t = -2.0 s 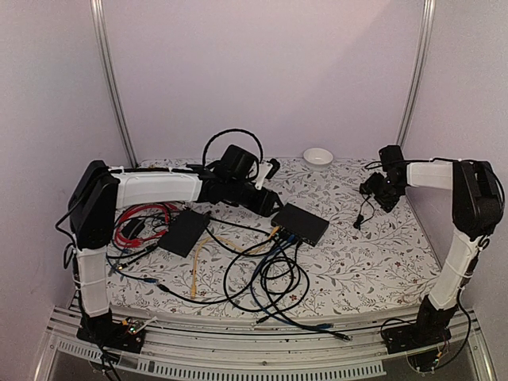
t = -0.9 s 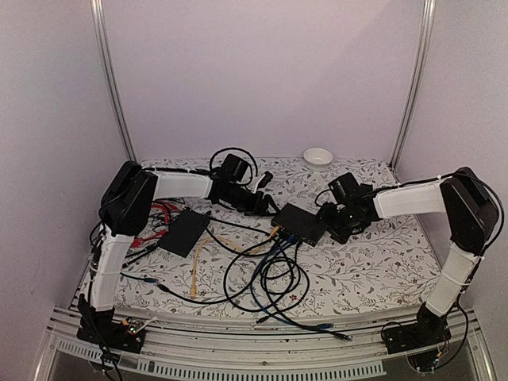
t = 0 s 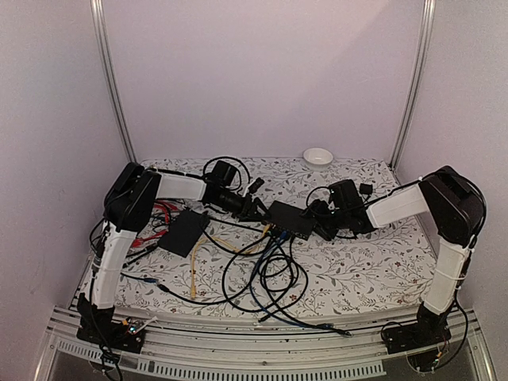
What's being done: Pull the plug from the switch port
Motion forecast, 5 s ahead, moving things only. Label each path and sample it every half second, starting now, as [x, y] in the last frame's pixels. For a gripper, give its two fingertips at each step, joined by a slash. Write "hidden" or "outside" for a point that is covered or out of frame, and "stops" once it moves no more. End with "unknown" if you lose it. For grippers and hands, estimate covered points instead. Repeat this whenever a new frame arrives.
black network switch: [291, 220] [286, 219] [285, 217] [285, 215] [285, 212] [281, 215] [275, 220] stops
yellow ethernet cable: [219, 253] [217, 254] [217, 253] [217, 252] [217, 251] [214, 257] [209, 267] stops
robot's left gripper: [264, 220]/[271, 218] [260, 219]/[265, 214] [261, 211]/[265, 206] [263, 208]/[266, 203] [262, 206]/[266, 202] [274, 213]/[278, 210] [278, 246]/[283, 244] [261, 223]/[269, 220] [241, 217]/[251, 212] [241, 223]/[251, 217] [243, 222]/[253, 216]
robot's right gripper: [299, 216]/[312, 230] [295, 216]/[308, 230] [295, 216]/[307, 230] [294, 216]/[306, 230] [292, 215]/[304, 228] [288, 218]/[301, 230] [281, 226]/[295, 236] stops

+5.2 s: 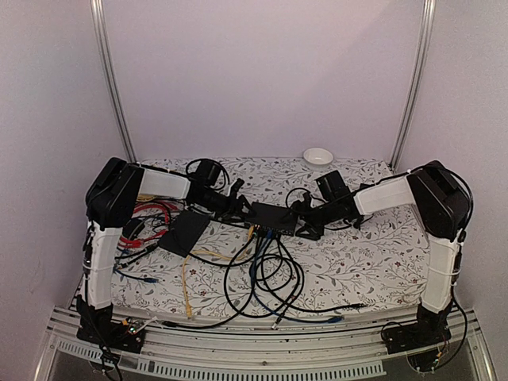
black network switch: [272, 218] [271, 218] [270, 219] [270, 219] [274, 215] [277, 210] [276, 210] [277, 209] [276, 208] [275, 206] [279, 202]
robot's left gripper: [244, 221]/[254, 216] [246, 223]/[255, 218] [246, 225]/[253, 217] [246, 230]/[253, 221] [251, 220]/[257, 210] [264, 225]/[268, 216] [266, 218]/[270, 210] [265, 218]/[267, 214] [262, 220]/[264, 215] [263, 217]/[264, 211] [267, 213]/[267, 208]
robot's right gripper: [280, 222]/[296, 235] [278, 220]/[293, 234] [279, 220]/[293, 234] [278, 220]/[293, 233] [280, 221]/[295, 233] [281, 220]/[296, 233] [282, 220]/[296, 233] [283, 221]/[298, 233] [291, 222]/[305, 235] [291, 221]/[303, 237] [290, 209]/[297, 225]

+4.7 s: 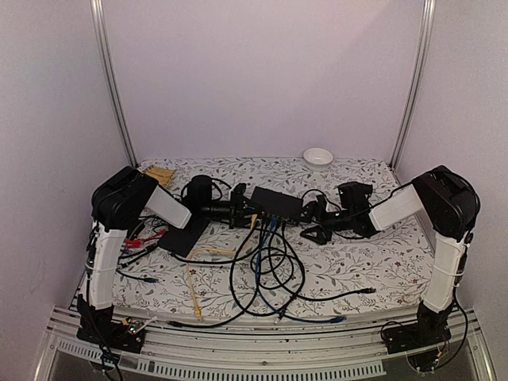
black network switch: [275, 206] [280, 199] [280, 194] [282, 191] [284, 204] [282, 211] [275, 215] [266, 216] [259, 216] [257, 218] [259, 225]
yellow ethernet cable: [216, 261] [218, 261] [220, 260] [224, 261] [228, 271] [231, 278] [230, 285] [226, 285] [224, 286] [225, 287] [228, 290]
blue ethernet cable: [282, 287] [284, 287] [285, 287] [287, 286] [298, 293] [302, 296] [303, 298] [301, 298] [299, 297] [301, 298] [307, 300]
bundle of black ethernet cables: [266, 276] [269, 275] [270, 274] [275, 275] [285, 288] [289, 293] [289, 296] stops
robot's left gripper: [264, 216]/[264, 210] [268, 213]/[269, 208] [267, 209]/[267, 200] [263, 206]/[259, 193] [252, 199]/[246, 187] [255, 198]/[251, 187] [257, 202]/[255, 192] [257, 208]/[254, 199] [256, 211]/[254, 206] [253, 210]/[252, 207] [255, 219]/[254, 216]
robot's right gripper: [291, 218]/[301, 234] [290, 206]/[293, 215] [291, 199]/[292, 204] [296, 196]/[296, 202] [299, 206]/[300, 211] [296, 213]/[297, 218] [288, 212]/[289, 216] [281, 215]/[282, 219] [273, 215]/[274, 220] [271, 214]/[272, 218] [286, 198]/[288, 208]

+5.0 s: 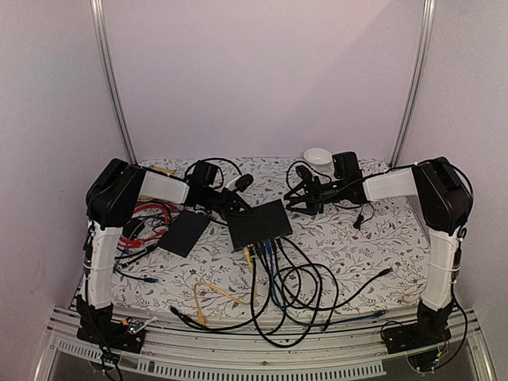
black network switch: [259, 225] [264, 209] [265, 202] [260, 184] [256, 158] [252, 144] [250, 141] [250, 144] [251, 147] [251, 152] [252, 154]
yellow ethernet cable: [227, 291] [237, 283] [259, 275] [285, 253] [305, 227] [313, 210] [317, 200] [319, 198] [321, 196] stops
blue ethernet cable: [306, 300] [310, 291] [328, 271] [333, 227] [330, 192] [328, 182] [327, 175] stops
bundle of black ethernet cables: [285, 298] [291, 289] [304, 273] [311, 243] [315, 215] [314, 205] [314, 198] stops
robot's left gripper: [255, 218]/[254, 215] [259, 202]/[258, 198] [257, 196]/[259, 192] [251, 183]/[253, 178] [245, 155]/[246, 150] [238, 138]/[238, 132] [240, 141]/[241, 135] [237, 143]/[237, 137] [239, 148]/[238, 142] [240, 154]/[239, 148] [240, 156]/[239, 150]
robot's right gripper: [285, 199]/[287, 208] [299, 190]/[302, 198] [302, 179]/[308, 186] [270, 198]/[277, 205] [280, 177]/[286, 184] [302, 157]/[311, 165] [289, 166]/[297, 175] [273, 171]/[279, 182] [262, 174]/[268, 186] [256, 164]/[260, 176] [253, 163]/[257, 173]

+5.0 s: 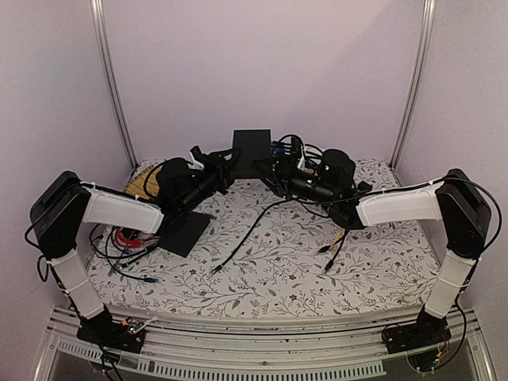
black network switch: [252, 154] [252, 152] [255, 151] [258, 154] [264, 158] [269, 162] [268, 163] [263, 164] [257, 165] [254, 167] [252, 168]
yellow ethernet cable: [325, 198] [324, 197] [324, 195] [326, 193] [330, 194] [335, 195] [335, 195] [332, 194] [328, 194] stops
bundle of black ethernet cables: [317, 199] [318, 198] [319, 197] [321, 196] [324, 198] [328, 200] [329, 200] [326, 198] [323, 197] stops
robot's left gripper: [241, 156]/[240, 150] [241, 154]/[240, 148] [243, 156]/[243, 146] [250, 159]/[247, 146] [228, 153]/[241, 151] [210, 152]/[232, 157] [228, 167]/[235, 166] [243, 169]/[242, 162] [246, 166]/[242, 159] [252, 164]/[248, 158] [257, 164]/[254, 157]
robot's right gripper: [253, 164]/[257, 173] [255, 165]/[257, 171] [257, 169]/[259, 174] [265, 171]/[267, 175] [271, 176]/[273, 180] [275, 178]/[277, 182] [276, 178]/[278, 182] [270, 175]/[271, 179] [265, 181]/[266, 185] [262, 182]/[263, 186] [260, 184]/[262, 187]

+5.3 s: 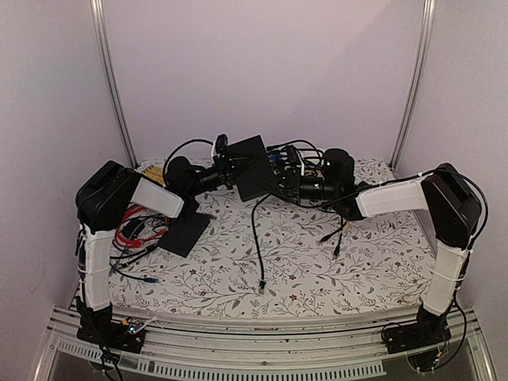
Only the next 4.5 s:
black network switch: [252, 168] [250, 171] [250, 174] [249, 174] stops
robot's left gripper: [257, 164]/[255, 158] [255, 162]/[252, 155] [253, 161]/[252, 158] [253, 160]/[251, 157] [250, 159]/[249, 156] [249, 166]/[248, 162] stops
robot's right gripper: [259, 185]/[261, 188] [258, 188]/[260, 191] [259, 191]/[260, 194] [259, 191]/[260, 194] [259, 186]/[262, 191] [267, 191]/[271, 196] [275, 186]/[279, 191] [275, 189]/[278, 195] [273, 185]/[276, 191] [272, 182]/[274, 188]

